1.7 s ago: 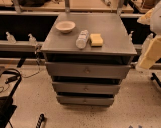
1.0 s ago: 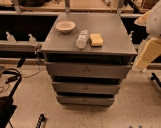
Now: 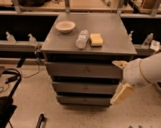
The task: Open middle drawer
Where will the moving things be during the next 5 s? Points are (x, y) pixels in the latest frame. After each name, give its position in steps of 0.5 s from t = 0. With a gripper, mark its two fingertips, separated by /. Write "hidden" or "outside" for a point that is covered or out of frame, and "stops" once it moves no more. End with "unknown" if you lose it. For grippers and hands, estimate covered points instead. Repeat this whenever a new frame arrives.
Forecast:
robot gripper: (112, 62)/(112, 103) (107, 76)/(107, 113) (106, 80)/(104, 115) (106, 80)/(102, 113) (107, 80)/(100, 111) (108, 80)/(103, 111) (109, 83)/(106, 114) (108, 84)/(106, 115) (104, 84)/(102, 112) (103, 85)/(102, 112) (102, 85)/(101, 110)

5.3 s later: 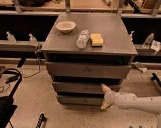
gray drawer with round knob: (86, 87) (86, 87) (86, 87) (86, 87) (86, 88) (86, 89) (86, 89) (86, 90) stops
robot gripper: (101, 84)/(101, 108) (101, 82)/(101, 105) (102, 80)/(101, 102) (101, 81)/(100, 96) (101, 83)/(100, 91) (101, 86)/(100, 93) (101, 87)/(100, 94) (100, 89)/(99, 96) (100, 89)/(99, 96) (100, 91)/(99, 97) (100, 96)/(100, 104)

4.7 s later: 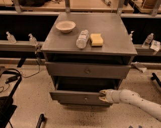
gray drawer with round knob: (86, 91) (86, 91) (86, 91) (86, 91) (86, 91) (86, 91) (86, 91) (86, 91) (86, 92) (86, 93) (86, 94)
robot gripper: (100, 92)/(99, 97) (101, 98)/(101, 108) (102, 103)/(104, 116) (103, 102)/(104, 114) (102, 98)/(103, 110) (101, 92)/(102, 107) (102, 88)/(102, 109) (102, 88)/(101, 111) (102, 93)/(102, 114) (101, 96)/(103, 120) (102, 100)/(105, 124)

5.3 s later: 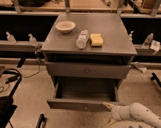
robot gripper: (103, 103)/(106, 126) (105, 102)/(107, 127) (106, 102)/(109, 127) (103, 100)/(106, 125) (102, 100)/(105, 125) (101, 102)/(103, 127) (101, 102)/(102, 127) (101, 101)/(102, 126) (101, 102)/(102, 122) (101, 100)/(102, 121) (100, 97)/(101, 115)

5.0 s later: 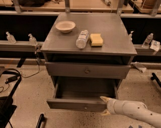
robot gripper: (100, 97)/(101, 115) (99, 96)/(101, 113) (99, 95)/(100, 111) (99, 98)/(101, 116) (99, 101)/(102, 120) (101, 103)/(103, 123) (101, 105)/(104, 125) (102, 105)/(104, 125) (102, 105)/(104, 125) (102, 105)/(104, 125) (103, 104)/(105, 124)

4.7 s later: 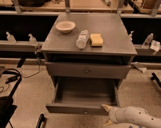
robot gripper: (102, 105)/(104, 125) (104, 103)/(106, 123) (106, 98)/(106, 120) (105, 95)/(104, 118) (102, 100)/(102, 118) (100, 104)/(101, 120) (101, 107)/(103, 124) (102, 109)/(105, 126) (102, 107)/(104, 123) (102, 104)/(103, 119) (102, 103)/(102, 118)

